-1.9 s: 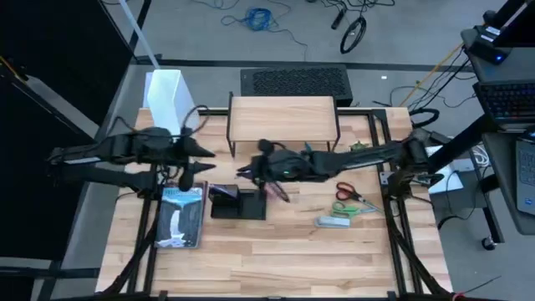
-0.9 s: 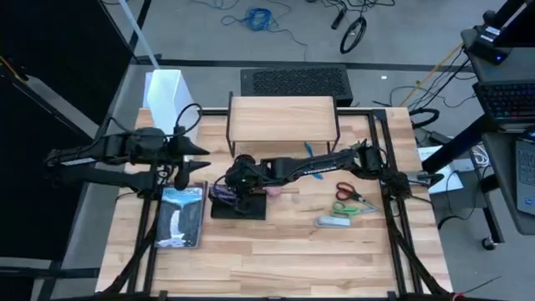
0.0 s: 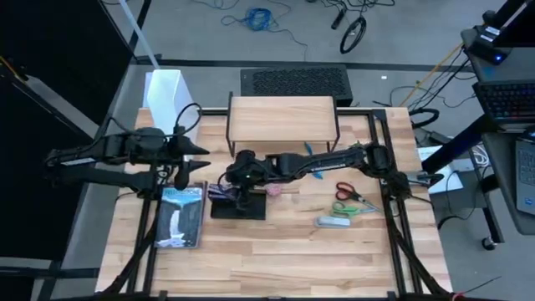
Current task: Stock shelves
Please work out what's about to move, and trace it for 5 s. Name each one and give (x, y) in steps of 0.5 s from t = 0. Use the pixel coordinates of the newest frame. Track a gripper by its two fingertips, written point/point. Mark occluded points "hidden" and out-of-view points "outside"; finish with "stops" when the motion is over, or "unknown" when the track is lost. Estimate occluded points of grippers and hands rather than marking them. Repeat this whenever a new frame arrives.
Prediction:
light blue pen: (309, 169) (309, 169) (309, 169) (309, 169) (309, 169) (309, 169) (309, 168) (308, 168) (306, 171) (294, 182) (278, 186)
left gripper: (210, 153)/(211, 163) (210, 153)/(211, 163) (210, 153)/(211, 163) (210, 153)/(212, 163) (211, 154)/(212, 165) (211, 155)/(212, 166) (211, 155)/(212, 166) (211, 155)/(212, 166) (212, 155)/(213, 165) (217, 156)/(217, 167) (238, 165)/(237, 176)
right gripper: (227, 186)/(226, 195) (232, 186)/(230, 196) (236, 185)/(234, 194) (247, 183)/(245, 192) (286, 177)/(282, 185) (312, 170)/(306, 179) (313, 168)/(308, 174) (312, 168)/(308, 173) (309, 171)/(306, 175) (297, 181)/(295, 185) (284, 186)/(282, 190)

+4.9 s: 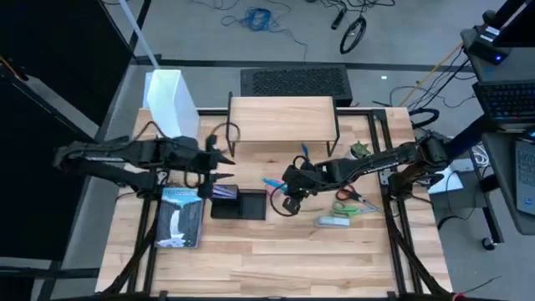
light blue pen: (278, 186) (276, 187) (274, 189) (272, 189) (268, 184) (261, 175) (256, 171) (250, 166) (245, 169) (244, 170) (237, 179)
left gripper: (236, 163)/(234, 175) (249, 171)/(247, 182) (261, 178)/(259, 188) (269, 184)/(267, 191) (264, 181)/(262, 185) (256, 173)/(254, 177) (251, 169)/(249, 173) (246, 165)/(245, 170) (236, 164)/(235, 174) (211, 163)/(211, 172) (203, 168)/(205, 177)
right gripper: (284, 186)/(283, 190) (281, 187)/(280, 191) (278, 188)/(277, 192) (276, 187)/(275, 193) (280, 183)/(277, 192) (280, 176)/(276, 187) (266, 169)/(263, 179) (253, 162)/(251, 171) (248, 165)/(246, 172) (241, 168)/(241, 174) (235, 176)/(235, 182)

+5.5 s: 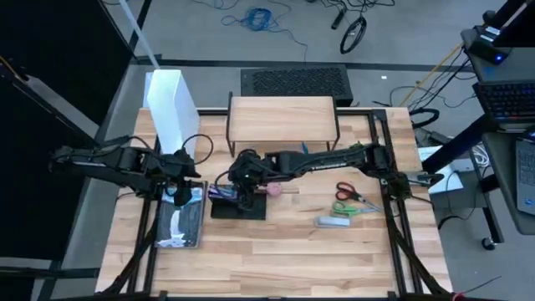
light blue pen: (228, 189) (225, 194) (224, 195) (224, 194) (224, 193) (223, 195) stops
right gripper: (230, 186)/(229, 191) (227, 190)/(226, 195) (224, 189)/(223, 195) (225, 188)/(224, 195) (230, 186)/(229, 195) (242, 186)/(241, 196) (254, 187)/(253, 196) (270, 181)/(268, 189) (289, 171)/(284, 177) (308, 160)/(300, 165) (310, 161)/(303, 165)

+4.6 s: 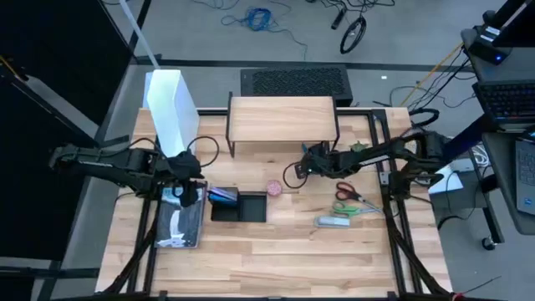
blue pen: (308, 157) (305, 161) (302, 168) (290, 177) (269, 177) (253, 177) (240, 178) (232, 182) (223, 186) (224, 190) (230, 194)
left gripper: (204, 177)/(206, 186) (204, 177)/(206, 186) (204, 177)/(206, 186) (208, 177)/(209, 186) (219, 177)/(219, 185) (235, 173)/(234, 182) (242, 172)/(241, 181) (237, 175)/(237, 182) (233, 178)/(232, 183) (235, 182)/(234, 186) (240, 185)/(238, 189)
right gripper: (312, 158)/(303, 162) (309, 162)/(303, 165) (306, 168)/(302, 171) (292, 178)/(290, 181) (269, 179)/(269, 183) (256, 181)/(256, 185) (249, 183)/(249, 187) (250, 184)/(251, 187) stops

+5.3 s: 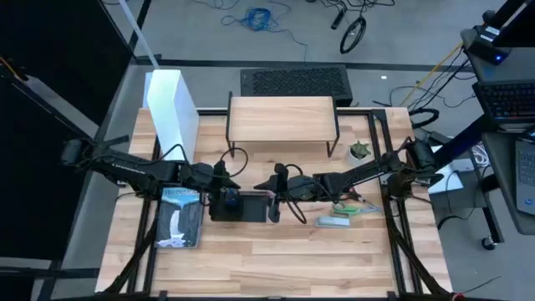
blue pen: (231, 196) (217, 193) (210, 194) (211, 195) (212, 195) (214, 195) (226, 195) (231, 195) stops
left gripper: (242, 186)/(240, 190) (218, 188)/(217, 192) (209, 188)/(207, 195) (206, 186)/(203, 195) (201, 184)/(199, 194) (207, 188)/(205, 197) (219, 189)/(216, 198) (229, 190)/(226, 199) (235, 191)/(232, 201) (228, 190)/(225, 201) (215, 190)/(212, 200)
right gripper: (252, 186)/(254, 189) (254, 189)/(257, 193) (255, 189)/(259, 195) (257, 190)/(260, 195) stops

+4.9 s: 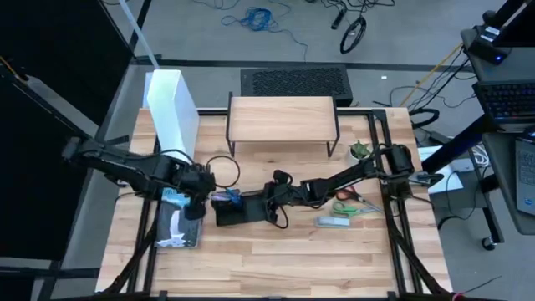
left gripper: (212, 190)/(210, 200) (225, 190)/(222, 200) (228, 189)/(225, 198) (229, 187)/(226, 197) (226, 182)/(224, 190) (219, 174)/(218, 180) stops
right gripper: (261, 192)/(263, 197) (261, 192)/(263, 197) (261, 192)/(264, 197) (261, 192)/(264, 197) (274, 190)/(275, 196) (304, 185)/(302, 194) (331, 188)/(328, 197) (343, 188)/(337, 197) stops

